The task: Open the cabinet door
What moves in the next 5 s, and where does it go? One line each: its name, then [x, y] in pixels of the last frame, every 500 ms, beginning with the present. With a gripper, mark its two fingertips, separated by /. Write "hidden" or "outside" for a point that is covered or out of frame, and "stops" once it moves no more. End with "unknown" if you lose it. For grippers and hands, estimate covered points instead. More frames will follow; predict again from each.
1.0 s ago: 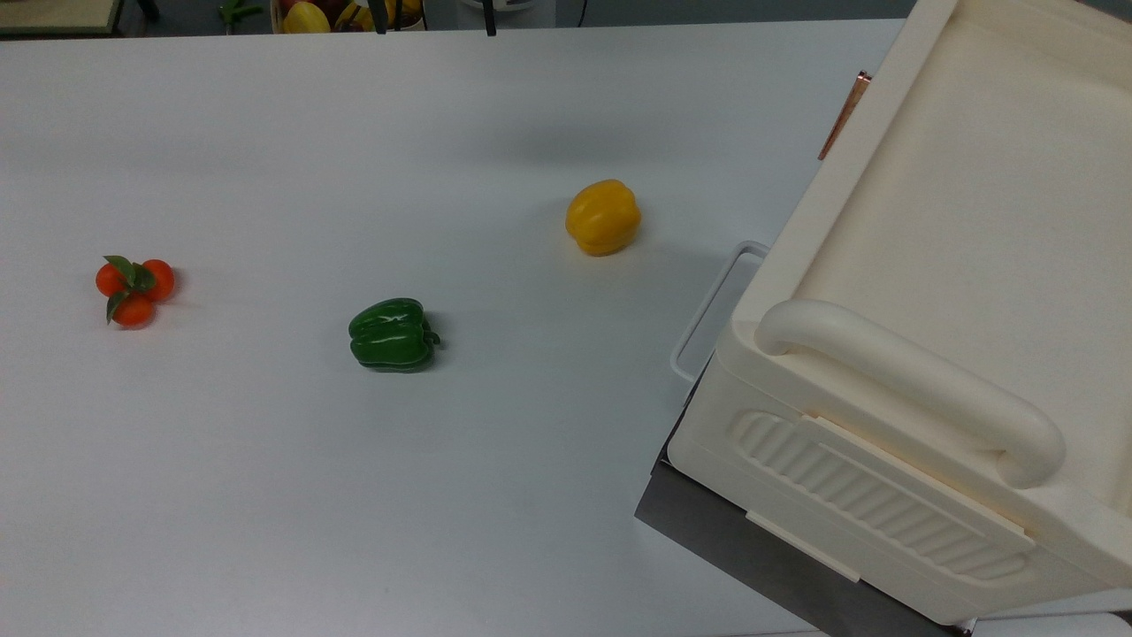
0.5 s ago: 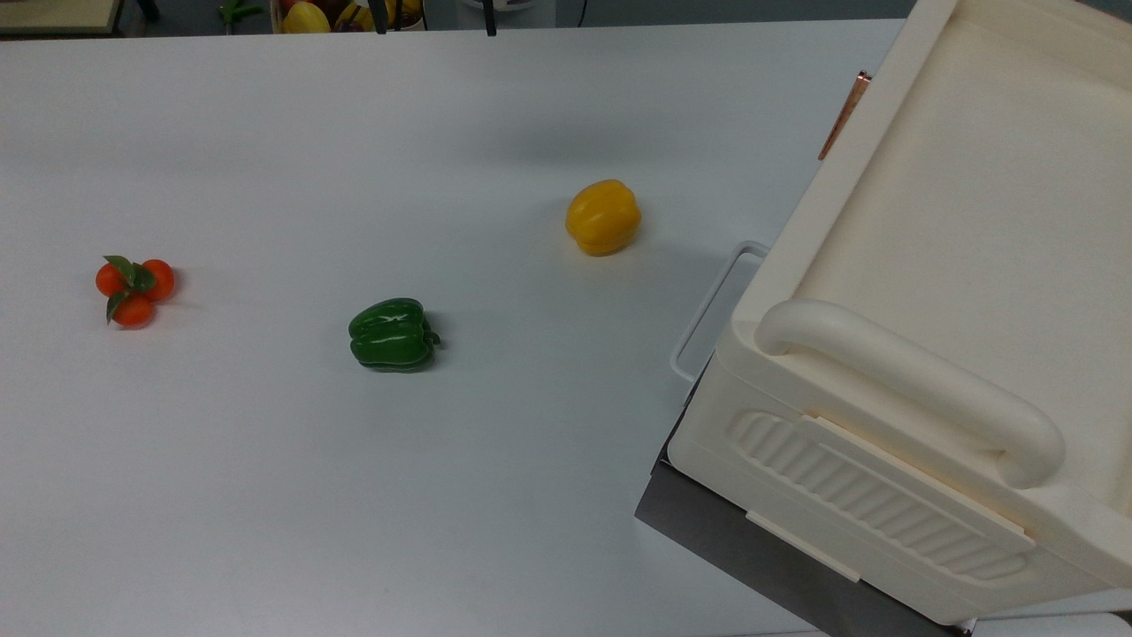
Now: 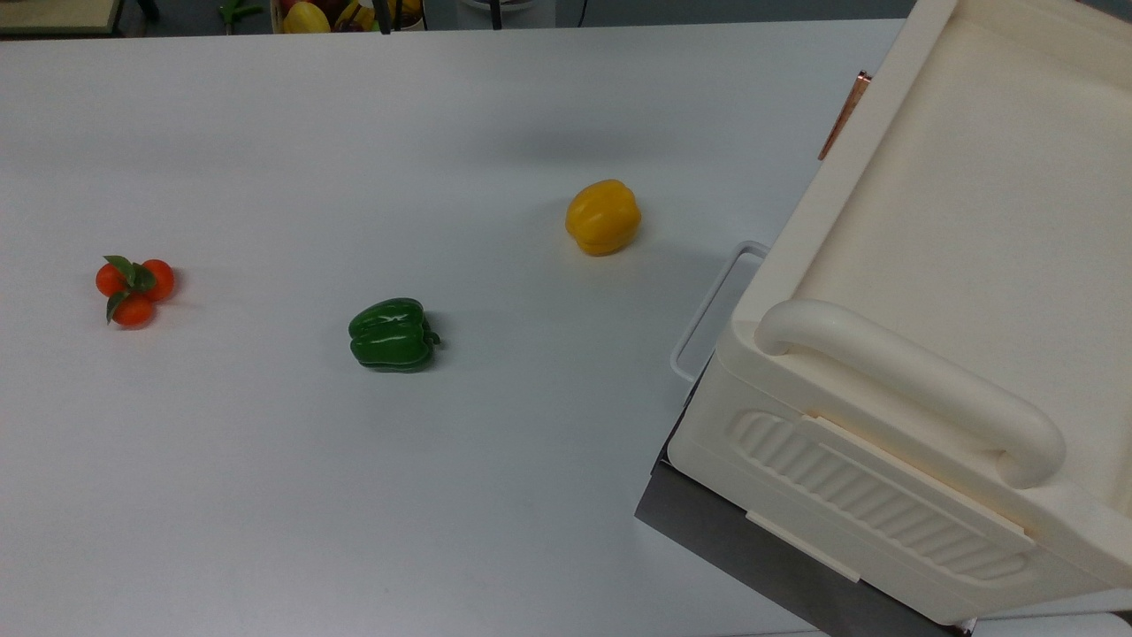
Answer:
cream cabinet door with copper handle: [796, 232] [796, 232] [796, 232] [796, 232] [796, 232] [796, 232] [796, 232] [796, 232] [786, 226] [760, 215] [718, 212]
gripper: [396, 31]/[497, 27] [494, 44]/[583, 6] [682, 40]/[716, 17] [772, 79]/[794, 58] [805, 103]/[824, 83] [834, 113]/[854, 93] [852, 109]/[861, 99] [852, 108]/[861, 99] [838, 103]/[846, 94] [789, 88]/[798, 79] [702, 78]/[712, 69]

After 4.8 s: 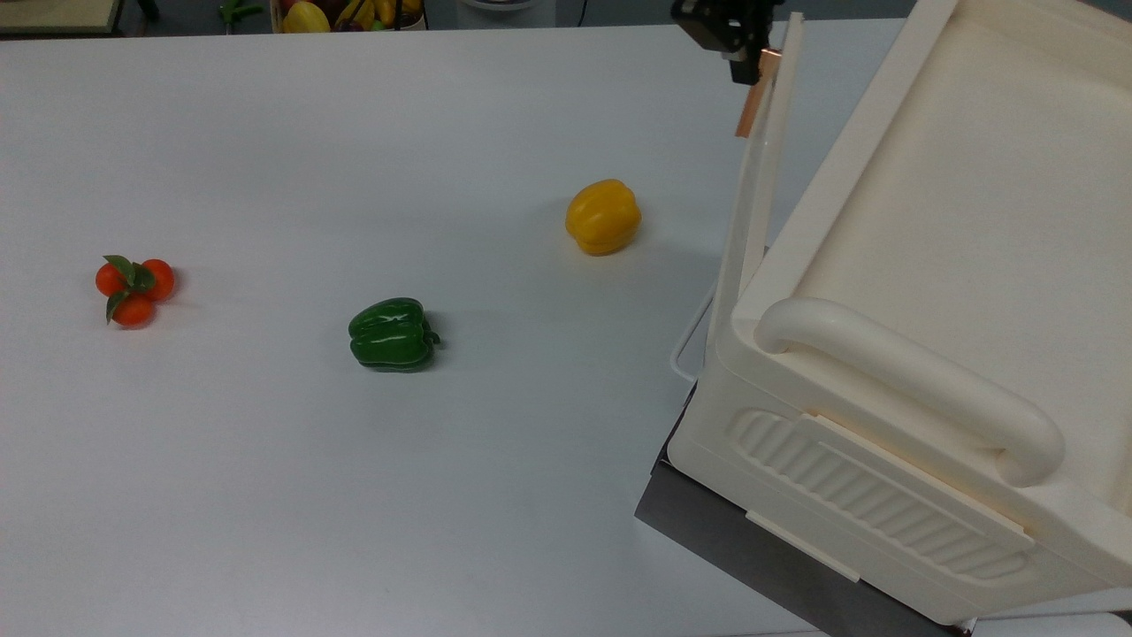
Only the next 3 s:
cream cabinet door with copper handle: [746, 211] [686, 213] [628, 230] [585, 258] [568, 272] stops
gripper: [754, 82]/[763, 73] [634, 90]/[645, 82] [506, 123]/[519, 117] [413, 180]/[428, 176] [291, 174]/[333, 167] [198, 46]/[305, 27] [337, 0]/outside

